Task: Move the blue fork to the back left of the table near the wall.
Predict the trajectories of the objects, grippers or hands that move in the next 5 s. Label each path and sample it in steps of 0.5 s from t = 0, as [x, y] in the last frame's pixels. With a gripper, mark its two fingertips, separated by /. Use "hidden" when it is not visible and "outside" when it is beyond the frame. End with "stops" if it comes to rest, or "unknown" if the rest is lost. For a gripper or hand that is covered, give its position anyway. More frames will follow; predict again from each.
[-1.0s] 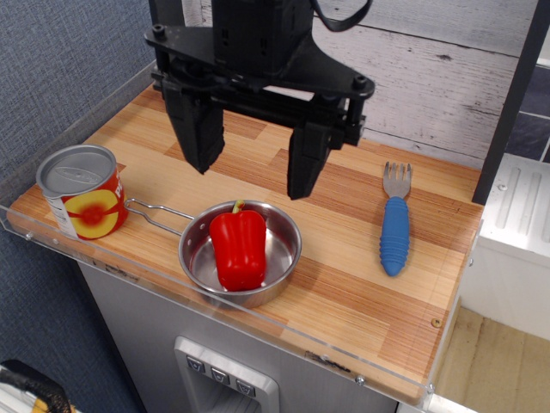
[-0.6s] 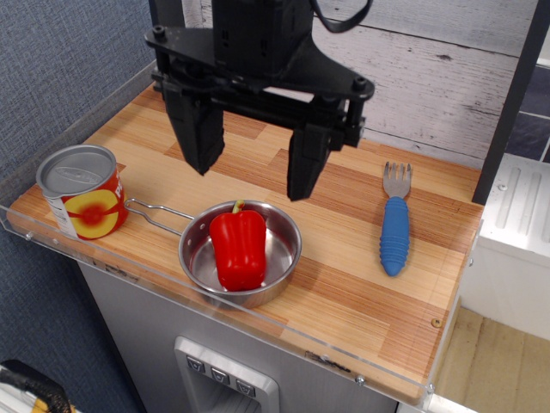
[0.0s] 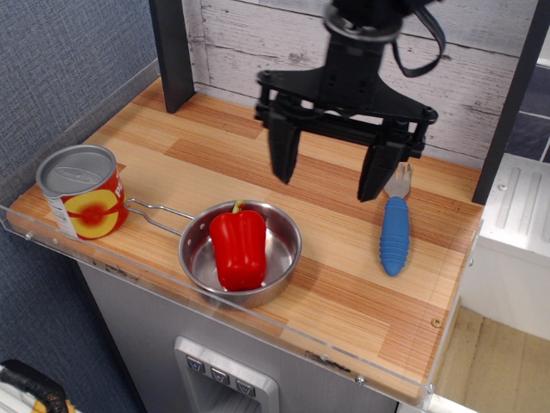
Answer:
fork with blue handle: [395, 220] [395, 220] [395, 220] [395, 220] [395, 220] [390, 219] [385, 217] [339, 189] [275, 155] [239, 138] [199, 137]
black robot gripper: [284, 182]/[365, 200] [333, 188]/[405, 204] [361, 203]/[428, 216] [366, 222]/[429, 235] [374, 237]/[423, 250] [369, 235]/[412, 245] [363, 233]/[401, 241] [326, 211]/[362, 201] [279, 180]/[305, 163] [249, 159]/[268, 140] [211, 157]/[229, 139]

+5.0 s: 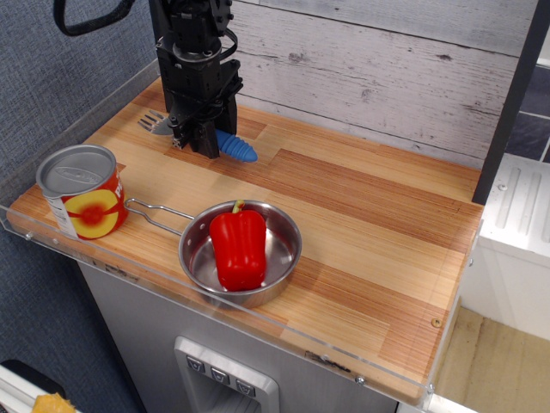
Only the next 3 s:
black robot gripper: [211, 157]/[229, 139] [211, 160]/[228, 141] [212, 159]/[235, 142] [201, 146]/[241, 123] [199, 109]/[249, 96] [176, 79]/[240, 80] [207, 61]/[270, 80]

